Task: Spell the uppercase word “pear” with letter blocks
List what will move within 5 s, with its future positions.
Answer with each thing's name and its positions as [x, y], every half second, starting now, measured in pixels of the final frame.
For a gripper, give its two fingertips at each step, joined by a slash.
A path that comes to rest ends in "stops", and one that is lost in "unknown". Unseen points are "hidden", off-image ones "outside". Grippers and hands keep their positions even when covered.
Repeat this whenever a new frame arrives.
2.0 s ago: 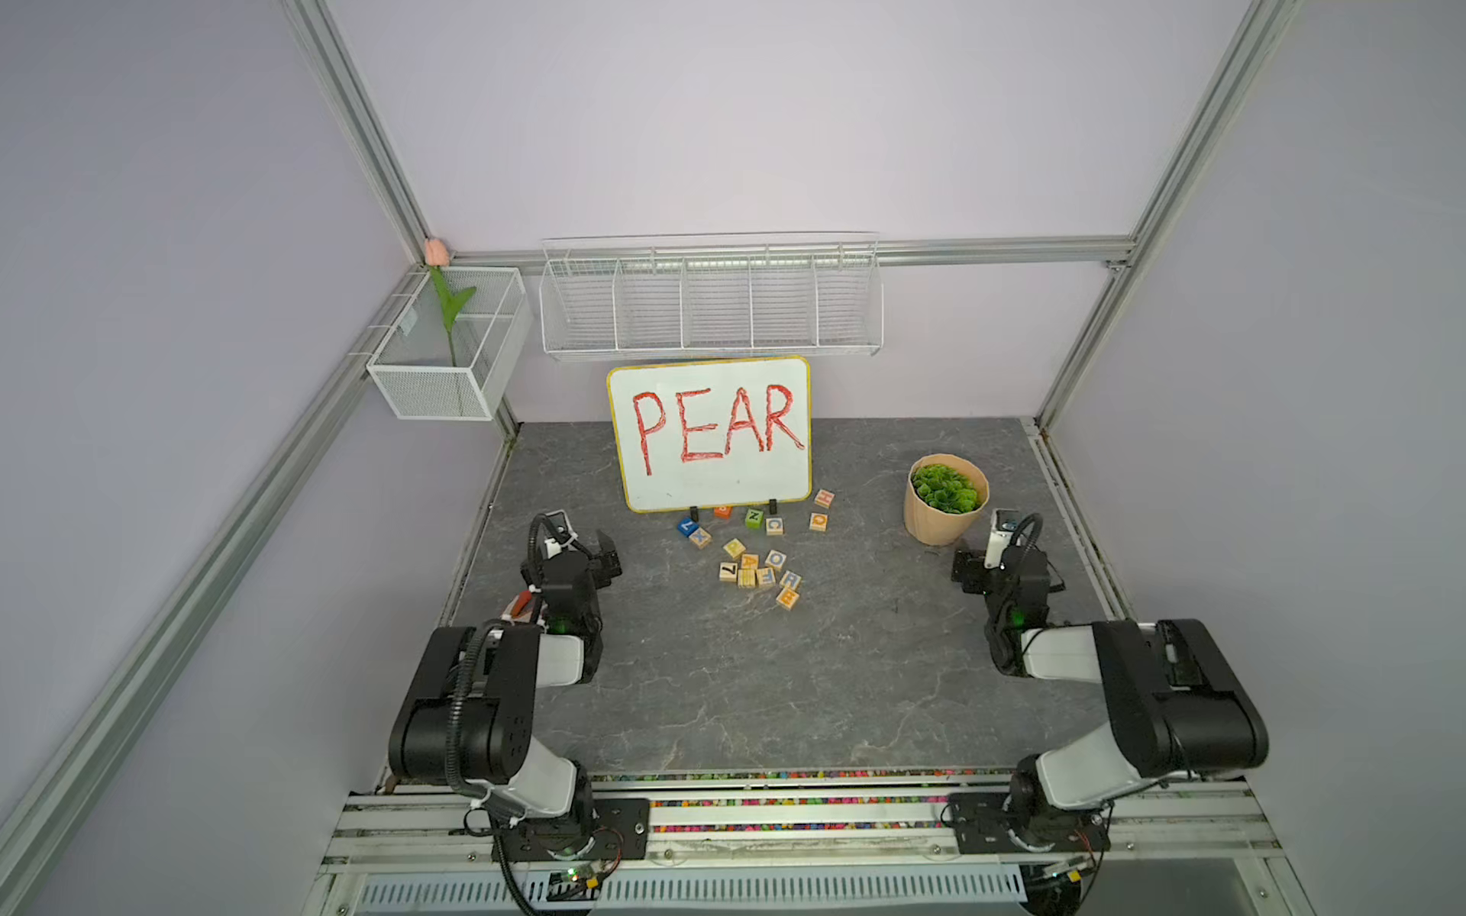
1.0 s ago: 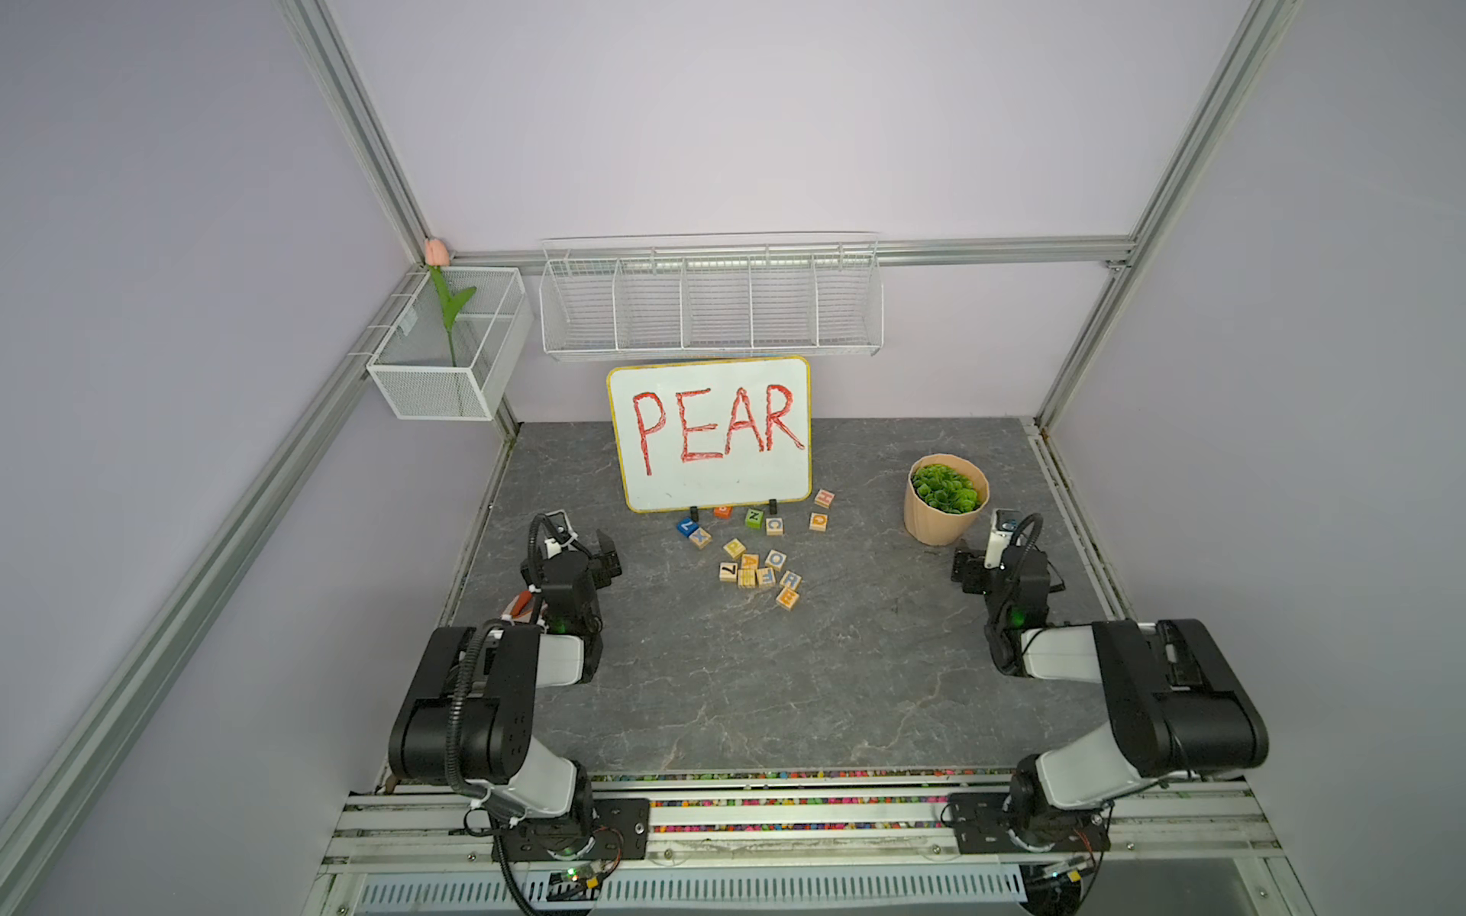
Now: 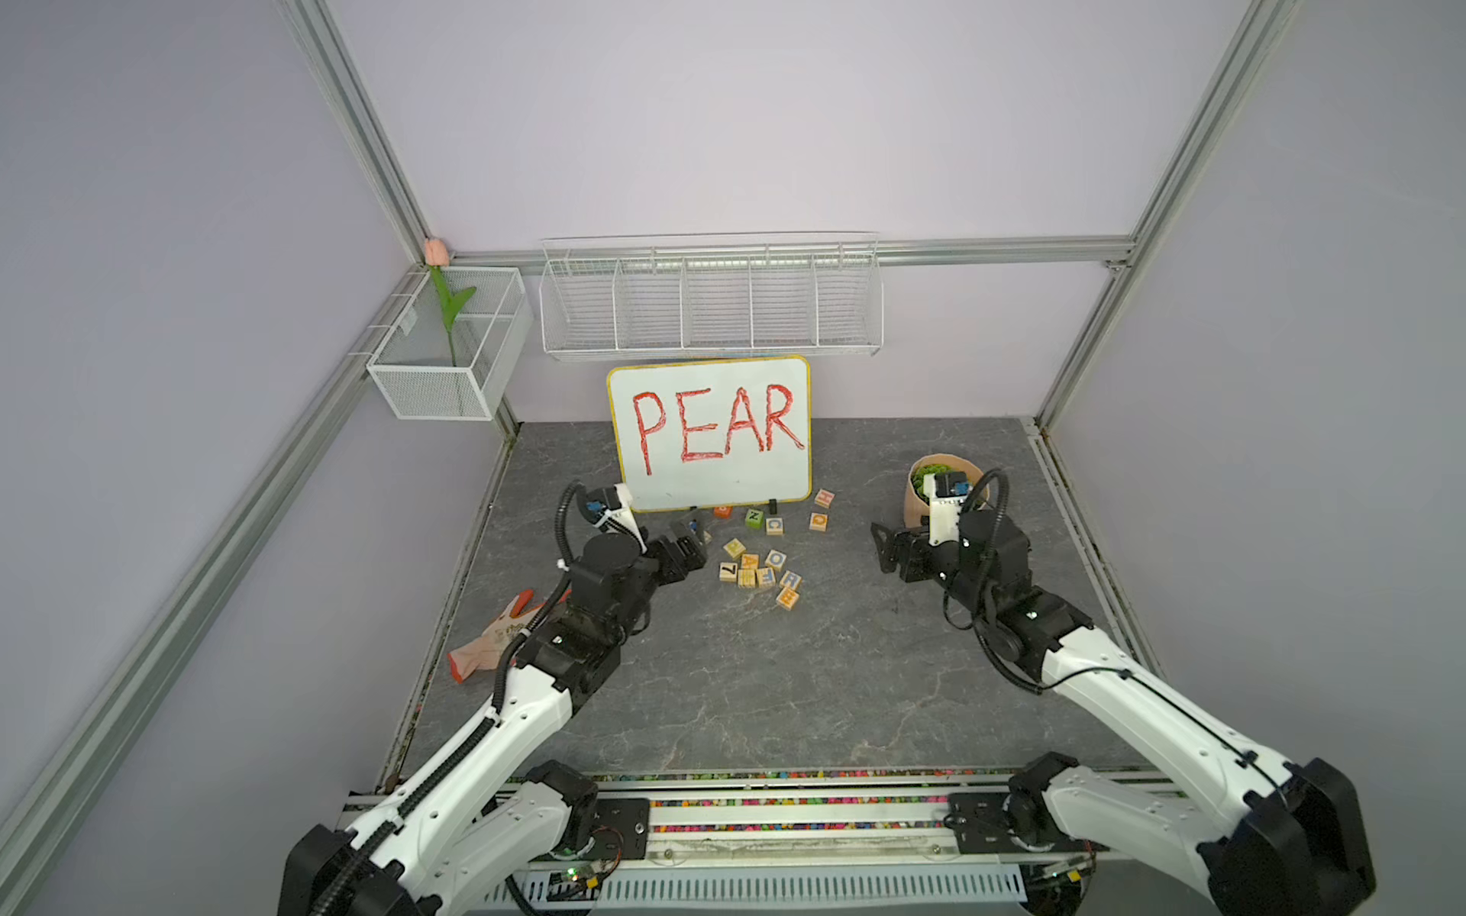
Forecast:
yellow letter P block: [733, 547] [733, 547] [733, 547] [733, 547] hidden hidden hidden hidden hidden hidden [689, 641]
robot's left gripper: [647, 532]/[697, 514] [694, 567]/[738, 550] [693, 529]/[744, 508] [711, 547]/[751, 532] [717, 547]/[749, 536] [724, 551]/[743, 544] [731, 544]/[745, 541] [697, 573]/[712, 572] [679, 631]/[694, 630] [676, 638]/[703, 635] [683, 599]/[718, 596]
robot's right gripper: [873, 525]/[920, 520] [792, 560]/[837, 557] [815, 520]/[860, 527] [858, 514]/[912, 518] [869, 522]/[923, 523] [869, 523]/[924, 523] [868, 527]/[922, 526] [866, 523]/[920, 523] stops

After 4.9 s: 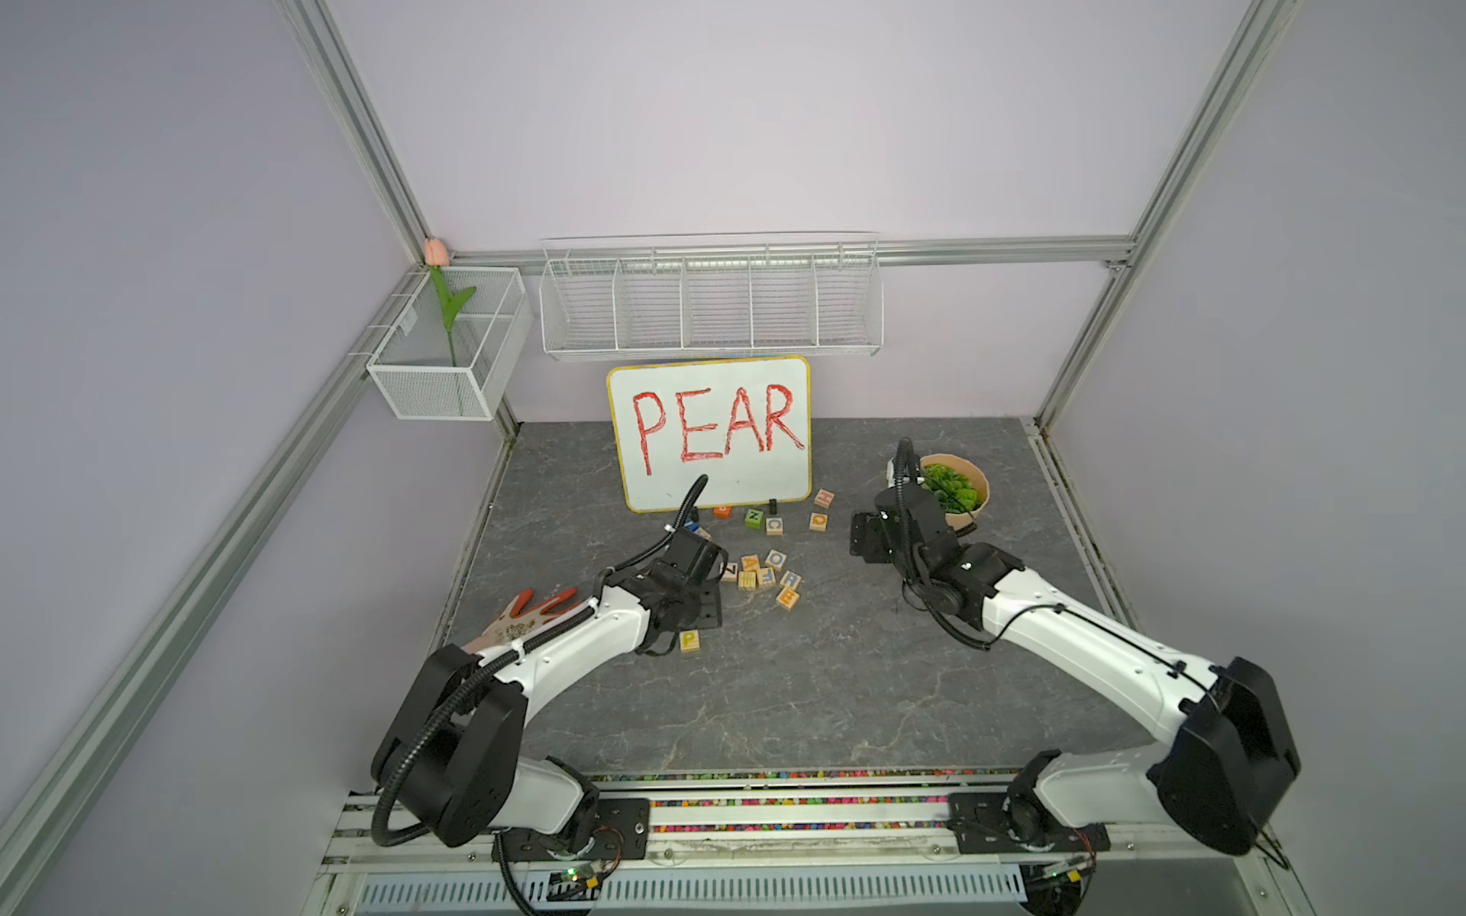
orange letter E block: [786, 598] [786, 598] hidden hidden hidden hidden hidden hidden hidden [710, 639] [710, 639]
robot's left gripper: [679, 610]/[714, 607] [742, 575]/[775, 581] [782, 591]/[810, 603] [784, 595]/[805, 606] [773, 602]/[788, 608] [735, 638]/[750, 638] [710, 637]/[725, 634] [704, 640]/[721, 636] [697, 640]/[723, 635] [714, 576]/[748, 576] [733, 548]/[762, 558]
robot's right gripper: [857, 516]/[911, 515] [874, 518]/[929, 519] [903, 528]/[960, 531] [904, 528]/[962, 531] [897, 531]/[953, 533] [885, 532]/[940, 532] [884, 532]/[939, 533] [881, 534]/[935, 534] [878, 532]/[932, 532] [877, 529]/[932, 529] [896, 523]/[953, 526]

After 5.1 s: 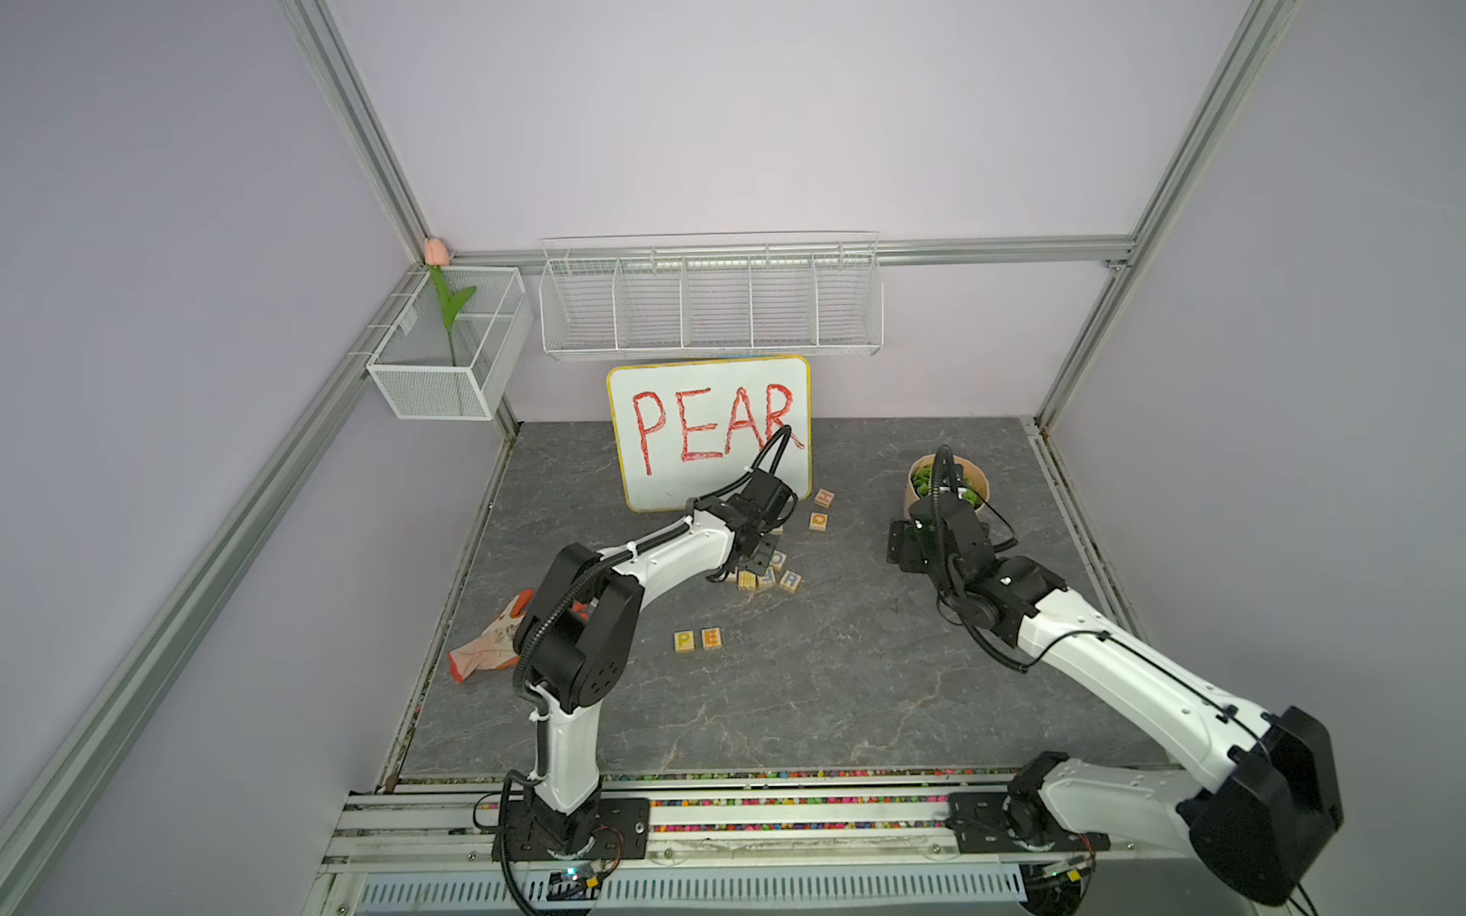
robot's left gripper: [730, 545]/[759, 557] [735, 546]/[760, 561] [735, 549]/[760, 566] [736, 552]/[760, 568] [731, 563]/[755, 579] [732, 546]/[757, 560] [737, 550]/[756, 558] [739, 552]/[752, 556] [741, 585]/[756, 587] [730, 632]/[746, 630] [730, 635]/[745, 633]
robot's right gripper: [898, 524]/[955, 527] [877, 538]/[930, 534] [807, 570]/[847, 553] [792, 575]/[832, 556] stops

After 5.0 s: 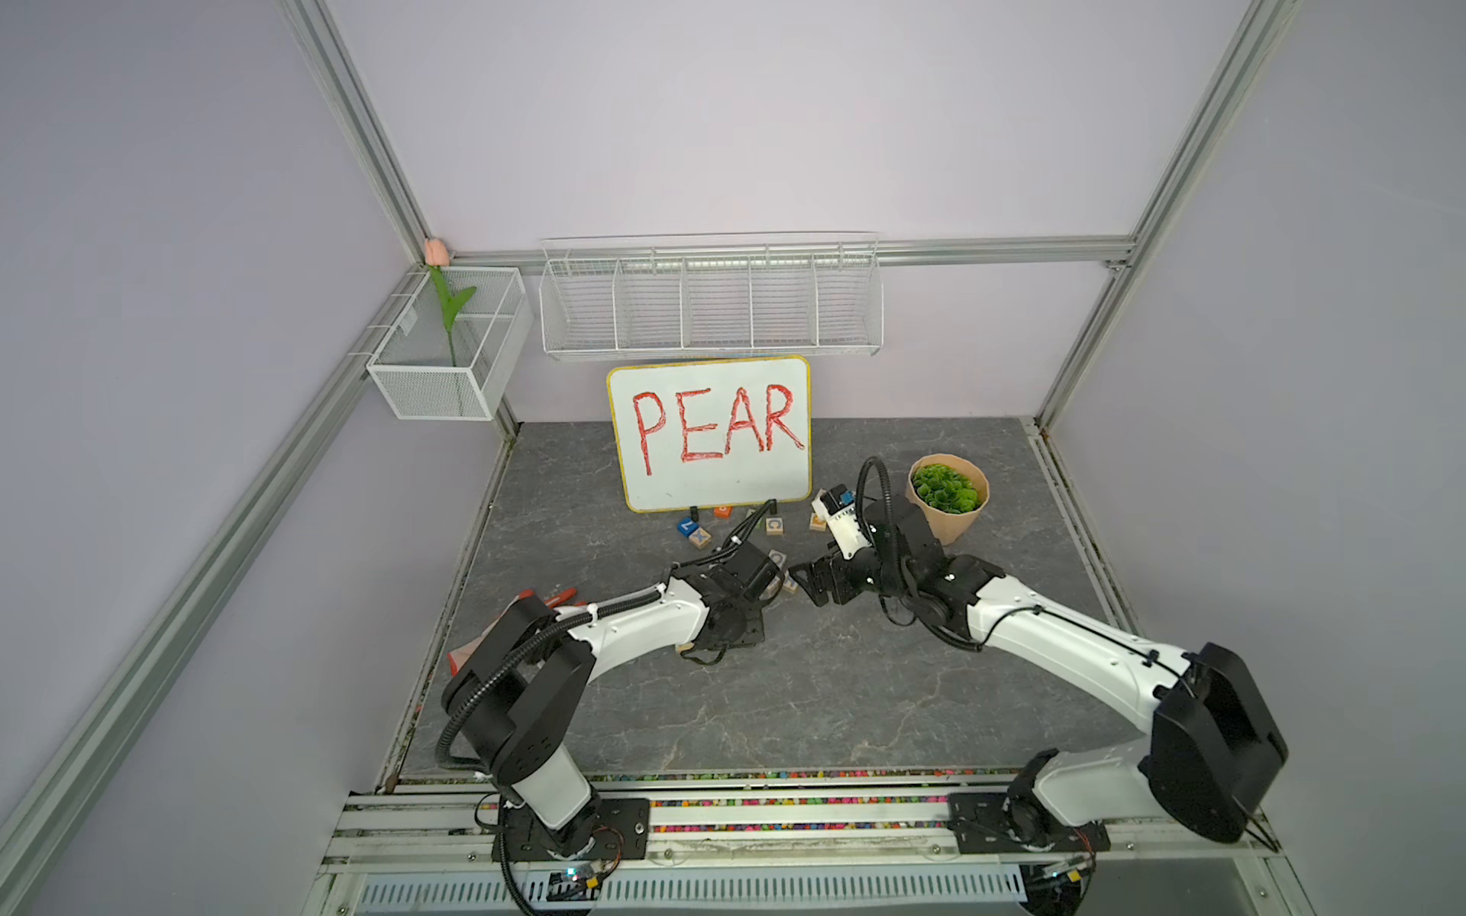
robot's left gripper: [730, 635]/[745, 632] [728, 634]/[745, 633] [728, 638]/[745, 636] [725, 636]/[750, 634] [744, 587]/[775, 592] [781, 570]/[807, 582] [789, 569]/[812, 581] [790, 577]/[805, 585] [784, 583]/[798, 588] [752, 620]/[767, 621] [754, 627]/[769, 626]
robot's right gripper: [789, 572]/[828, 549] [790, 571]/[829, 548] [792, 570]/[830, 547] [792, 570]/[831, 548] [821, 547]/[867, 534] [877, 547]/[930, 544] [888, 551]/[942, 548] [888, 555]/[942, 552] stops

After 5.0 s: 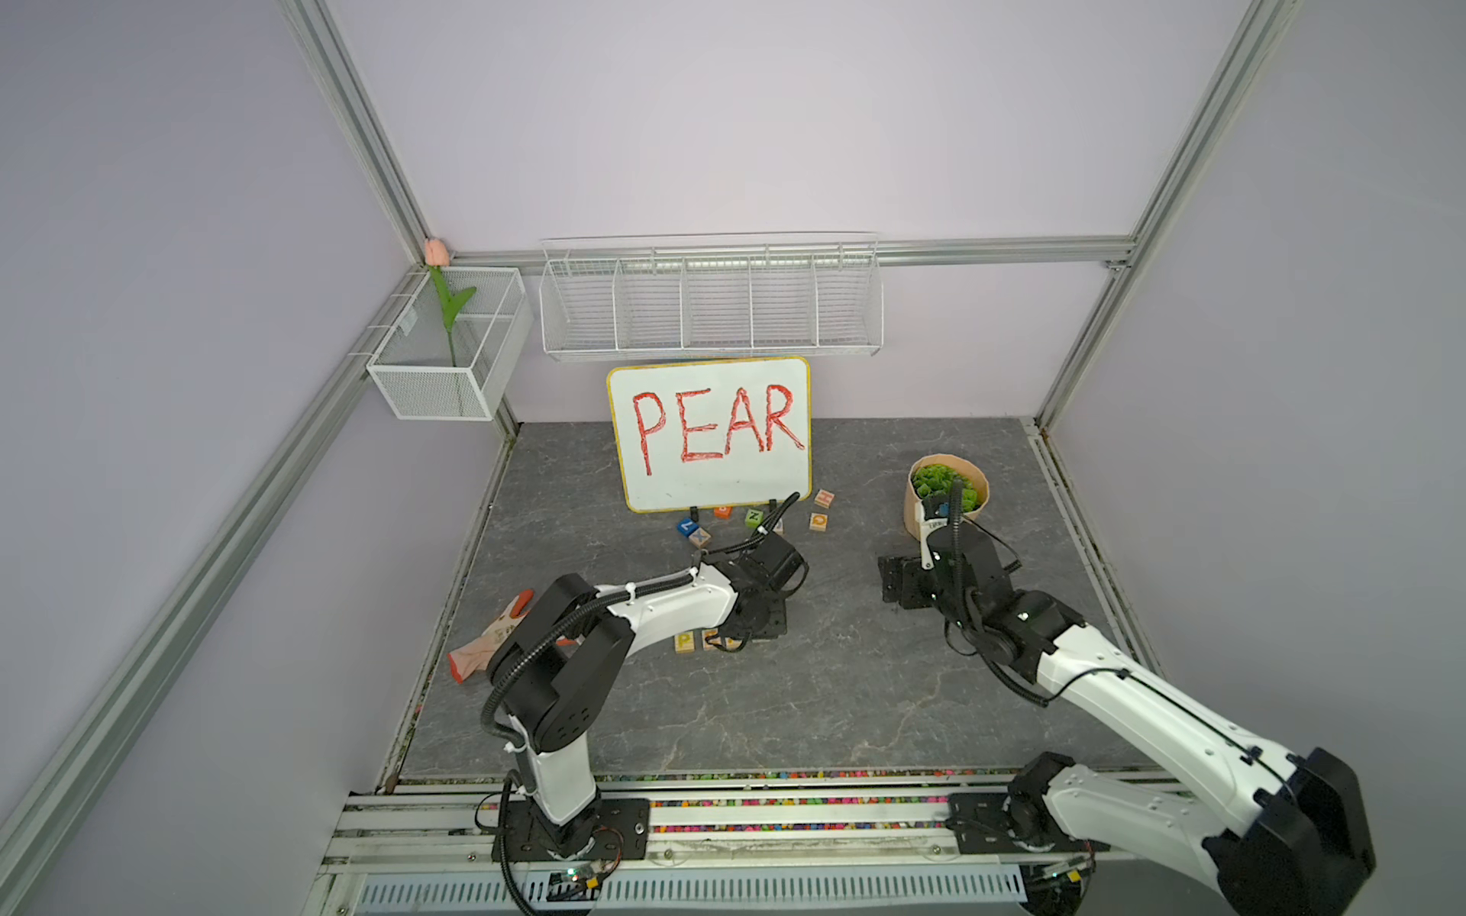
robot's left gripper: [754, 627]/[769, 626] [753, 627]/[767, 625] [750, 629]/[769, 627] [748, 629]/[771, 626] [722, 576]/[774, 579] [565, 535]/[627, 518] [545, 558]/[602, 541] stops
robot's right gripper: [880, 561]/[932, 556] [880, 561]/[932, 556] [879, 563]/[930, 559] [878, 564]/[929, 559] [882, 557]/[934, 552] [973, 531]/[1032, 543] [1013, 560]/[1071, 578] [996, 560]/[1051, 573] [962, 555]/[1012, 559] stops

